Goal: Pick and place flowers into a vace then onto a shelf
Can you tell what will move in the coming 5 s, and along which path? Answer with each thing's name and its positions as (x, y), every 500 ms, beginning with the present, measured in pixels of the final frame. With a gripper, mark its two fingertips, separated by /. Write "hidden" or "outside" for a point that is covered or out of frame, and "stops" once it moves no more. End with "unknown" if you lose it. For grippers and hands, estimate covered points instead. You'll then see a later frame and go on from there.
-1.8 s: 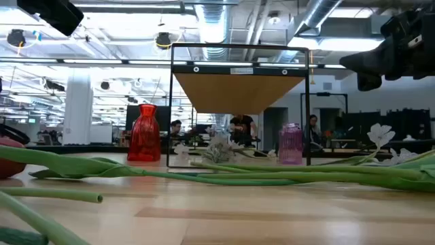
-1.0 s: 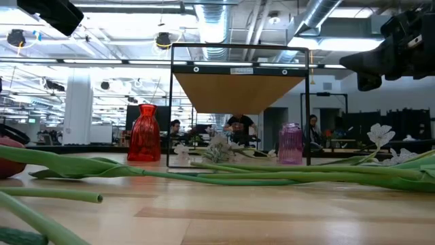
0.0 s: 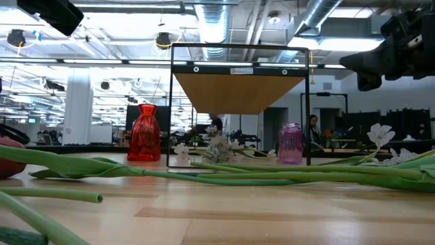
robot's left gripper: (77, 24)/(77, 24) (77, 24)/(77, 24) (77, 24)/(77, 24) (80, 25)/(80, 25) (92, 37)/(92, 37) (93, 35)/(93, 35) (97, 28)/(97, 28) outside outside outside outside
robot's right gripper: (339, 63)/(339, 63) (337, 65)/(337, 65) (343, 33)/(343, 33) (353, 1)/(353, 1) outside (308, 10)/(308, 10) outside (337, 28)/(337, 28) (421, 20)/(409, 38) outside outside

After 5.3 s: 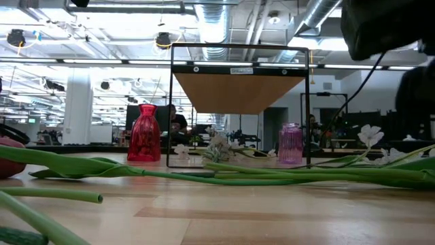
red tulip with green stem: (367, 172) (367, 172) (367, 172) (367, 172) (367, 170) (353, 140) (343, 117) hidden hidden hidden hidden
long green flower stem: (345, 178) (345, 178) (345, 179) (346, 180) (346, 179) (341, 169) (337, 166) (337, 175) (338, 184) (338, 188) (338, 188)
robot's right gripper: outside outside outside/(424, 172) outside/(422, 183) outside (431, 179)/(429, 179) (431, 68)/(429, 69) outside outside outside outside

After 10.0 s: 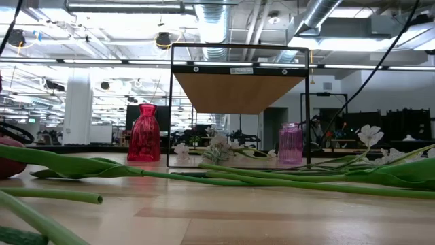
red tulip with green stem: hidden hidden hidden hidden hidden (233, 4) (199, 10) (183, 14) (183, 9) (188, 3) (191, 2)

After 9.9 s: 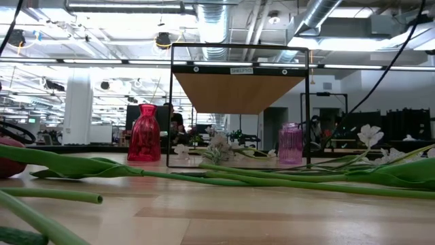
red tulip with green stem: hidden (201, 4) (223, 11) (205, 9) (212, 11) (217, 12) (219, 12) (196, 10) (157, 19) (151, 28) (150, 29)

